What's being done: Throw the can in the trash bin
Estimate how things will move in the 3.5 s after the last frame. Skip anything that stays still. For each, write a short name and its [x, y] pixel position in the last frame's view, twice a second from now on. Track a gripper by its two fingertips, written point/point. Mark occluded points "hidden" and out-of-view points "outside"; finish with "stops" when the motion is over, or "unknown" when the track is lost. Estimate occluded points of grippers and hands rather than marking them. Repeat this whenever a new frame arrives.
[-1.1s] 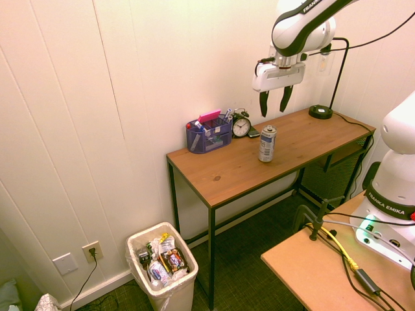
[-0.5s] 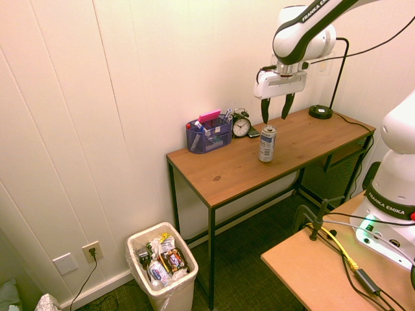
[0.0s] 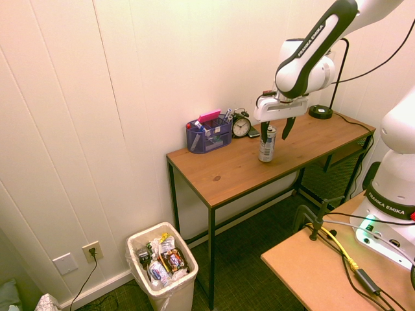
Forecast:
silver and blue can: [267, 144] [267, 144] [266, 144] [264, 142] [259, 137] [242, 136] [200, 142] [166, 148]
robot gripper: [265, 144]/[283, 140] [262, 145]/[281, 143] [258, 144]/[277, 143] [255, 141]/[273, 141] [251, 135]/[268, 136] [234, 134]/[251, 135] [191, 143]/[211, 140] [156, 150]/[178, 144]

